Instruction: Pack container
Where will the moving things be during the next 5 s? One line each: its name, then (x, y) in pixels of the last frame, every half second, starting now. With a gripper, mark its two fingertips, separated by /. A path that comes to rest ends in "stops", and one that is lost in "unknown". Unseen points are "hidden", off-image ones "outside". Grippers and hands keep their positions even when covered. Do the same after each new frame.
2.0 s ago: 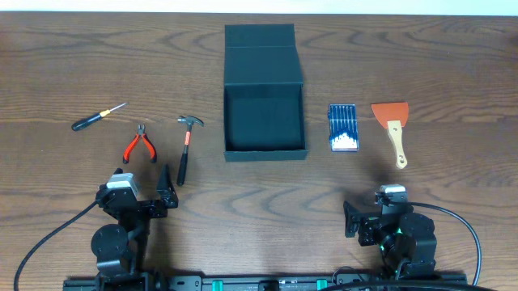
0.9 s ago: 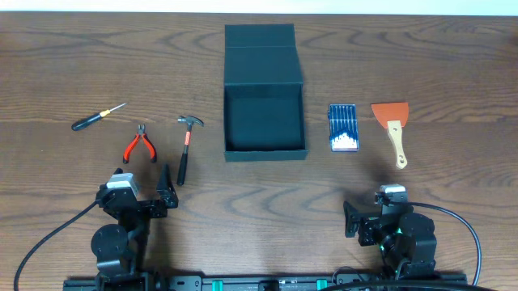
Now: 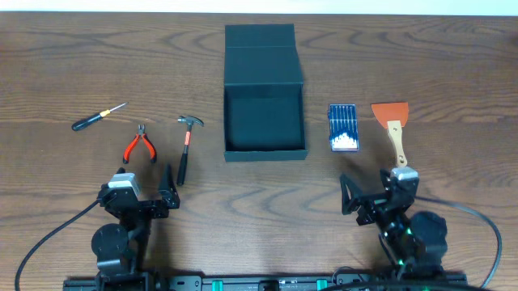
orange scraper with wooden handle: (393, 131) (393, 131) (393, 131) (393, 131) (393, 131) (393, 131) (393, 131) (392, 130) (391, 117) (372, 106) (279, 103)
left gripper: (121, 168)/(168, 164) (125, 153)/(169, 150) (121, 115)/(164, 115) (118, 108)/(160, 105) stops
right gripper: (342, 176)/(384, 171) (367, 114)/(408, 118) (390, 60)/(430, 66) (389, 99)/(425, 100) (384, 115)/(419, 115) (379, 122)/(411, 122) (384, 121)/(404, 121) (387, 123)/(400, 123) (386, 111)/(399, 111) (370, 102)/(381, 100) (292, 108)/(294, 98)

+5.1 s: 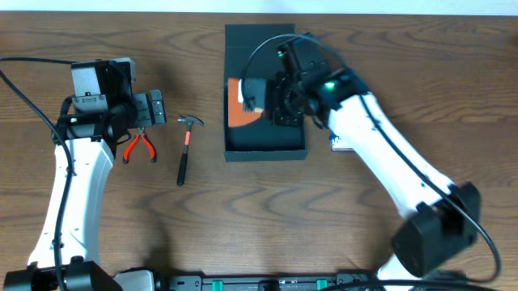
blue precision screwdriver set: (343, 128) (343, 128) (343, 128) (343, 128) (343, 128) (343, 128) (343, 128) (346, 128) (348, 128) (349, 129) (354, 108)
right gripper: (276, 109)/(276, 97) (267, 114)/(265, 102) (271, 109)/(270, 97) (264, 116)/(268, 91) (316, 93)/(335, 74) (341, 120)/(375, 121) (334, 120)/(365, 120) (332, 124)/(362, 123) (334, 124)/(363, 121) (335, 124)/(363, 120) (339, 103)/(367, 99)

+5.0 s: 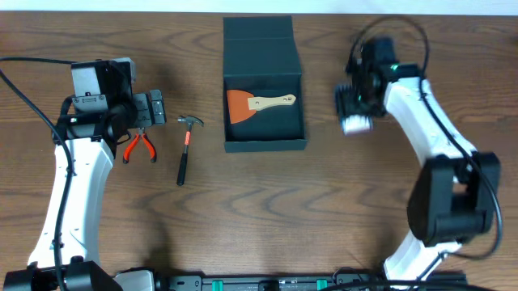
blue precision screwdriver set: (354, 108) (291, 81) (260, 112) (257, 125) stops
left gripper: (118, 109)/(159, 107) (118, 109)/(159, 107) (118, 109)/(159, 107) (118, 109)/(159, 107) (118, 109)/(159, 107) (118, 109)/(159, 107) (135, 118)/(174, 117) (163, 131)/(197, 134) (172, 134)/(201, 137) (176, 134)/(196, 136) (181, 134)/(191, 136)
right gripper: (339, 103)/(367, 99) (301, 103)/(305, 74) (273, 125)/(272, 98) (270, 137)/(269, 110) (271, 141)/(270, 111) (329, 73)/(362, 60) (378, 80)/(411, 84) (379, 82)/(412, 88) stops

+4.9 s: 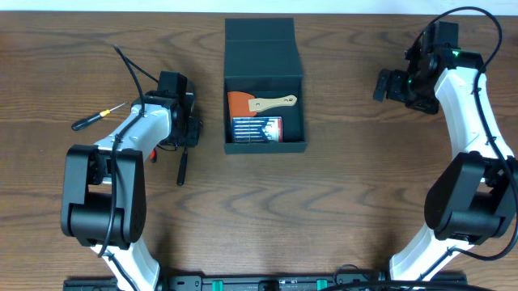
small claw hammer: (187, 149) (182, 149) (177, 130) (247, 115) hidden hidden hidden (262, 112) stops
left gripper: (181, 134)/(192, 136) (180, 134)/(189, 136) (176, 115)/(186, 117) (251, 102)/(258, 110) (276, 108)/(275, 118) (277, 109)/(276, 120) (271, 102)/(273, 118) (243, 89)/(258, 103) (157, 89)/(184, 93) (122, 115)/(150, 113) (135, 133)/(166, 130)

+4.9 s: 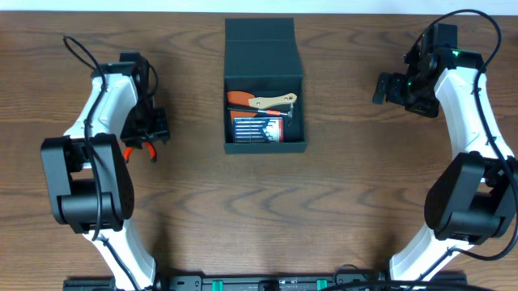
red-handled pliers: (140, 145) (140, 145) (144, 139) (140, 125) hidden hidden hidden hidden (257, 122) stops
left gripper: (134, 131)/(165, 129) (138, 140)/(168, 136) (138, 138)/(159, 135) (133, 123)/(155, 121) (203, 117)/(214, 125) (256, 112)/(258, 127) (246, 112)/(249, 126) (243, 112)/(249, 129) (240, 112)/(249, 131) (169, 106)/(187, 117) (81, 99)/(108, 99)

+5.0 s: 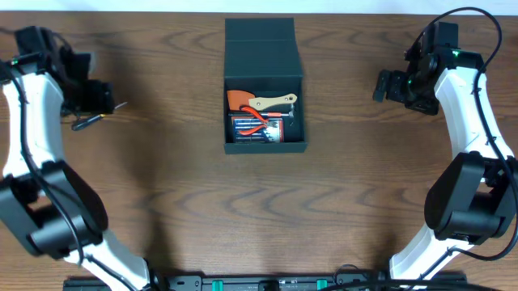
black and yellow screwdriver: (98, 117) (98, 117) (98, 117) (98, 117) (98, 117) (100, 119) (105, 120) (109, 121) (114, 123) (106, 92) (107, 95)
left gripper: (81, 99)/(108, 99) (83, 111)/(110, 108) (82, 117)/(98, 103) (81, 130)/(95, 116) (82, 135)/(93, 122) (92, 139)/(103, 133) (107, 139)/(116, 136) (120, 135)/(125, 129) (133, 130)/(135, 122) (118, 97)/(119, 88) (108, 99)/(111, 90)

